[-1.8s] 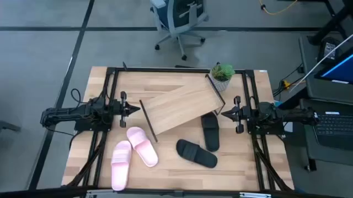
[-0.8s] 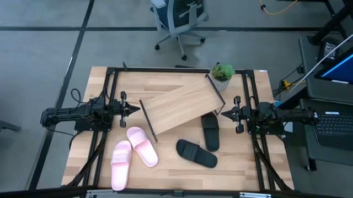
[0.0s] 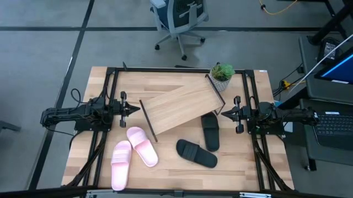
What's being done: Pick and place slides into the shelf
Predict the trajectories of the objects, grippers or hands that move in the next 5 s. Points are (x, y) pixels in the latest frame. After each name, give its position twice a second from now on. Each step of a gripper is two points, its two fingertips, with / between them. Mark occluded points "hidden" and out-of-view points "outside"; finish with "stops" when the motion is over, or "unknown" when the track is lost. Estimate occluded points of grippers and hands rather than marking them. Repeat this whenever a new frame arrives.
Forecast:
robot's left gripper: (140, 109)/(140, 109) (140, 109)/(140, 109) (140, 109)/(140, 109) (140, 109)/(140, 109) (140, 109)/(140, 109) (140, 109)/(140, 109) (140, 109)/(140, 109) (140, 109)/(140, 109) (138, 113)/(138, 113) (137, 113)/(137, 113) (138, 119)/(138, 119)

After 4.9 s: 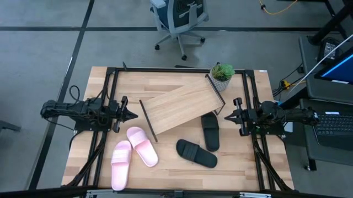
robot's left gripper: (138, 117)/(138, 117) (140, 119)/(140, 119) (144, 135)/(144, 135) stops
robot's right gripper: (225, 118)/(225, 118) (221, 116)/(221, 116) (213, 126)/(213, 126) (212, 130)/(212, 130) (211, 132)/(211, 132) (212, 132)/(212, 129) (212, 133)/(213, 127) (210, 129)/(212, 124) (210, 127)/(211, 122) (211, 126)/(211, 126) (211, 126)/(212, 126)

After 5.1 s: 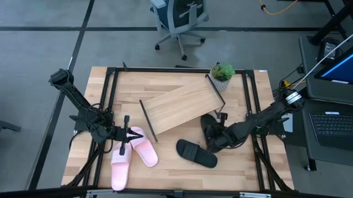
black slide sandal: (212, 134) (212, 136) (213, 138) (214, 140) (215, 140) (216, 135) (217, 124) (215, 116) (212, 107) (210, 99) (210, 95)
robot's right gripper: (211, 126)/(212, 126) (214, 124)/(214, 123) (214, 129)/(214, 129) (216, 134)/(216, 134) (217, 132)/(217, 131) (219, 127)/(219, 126) (219, 116)/(219, 116) (217, 104)/(217, 103) (215, 95)/(215, 94) (211, 91)/(211, 91) (208, 88)/(208, 88)

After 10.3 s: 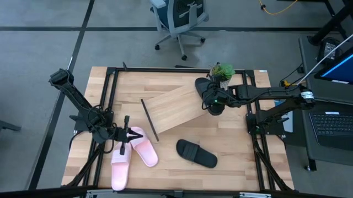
robot's right gripper: (208, 89)/(208, 88) (208, 89)/(208, 88) (208, 92)/(208, 87) (210, 91)/(210, 87) (210, 90)/(210, 86) (209, 93)/(209, 88) (208, 98)/(208, 93) (207, 110)/(207, 107) (204, 124)/(204, 123) (201, 135)/(201, 135) (199, 144)/(199, 144)

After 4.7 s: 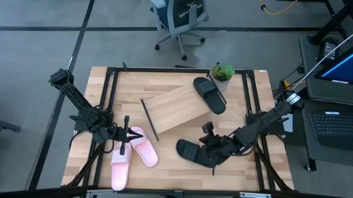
robot's right gripper: (200, 140)/(200, 140) (198, 144)/(198, 144) (198, 147)/(198, 147) (200, 152)/(199, 152) (200, 154)/(198, 150) (198, 155)/(196, 151) (196, 155)/(194, 152) (194, 153)/(192, 150) (193, 153)/(191, 150) (192, 153)/(191, 151) (191, 152)/(190, 151)

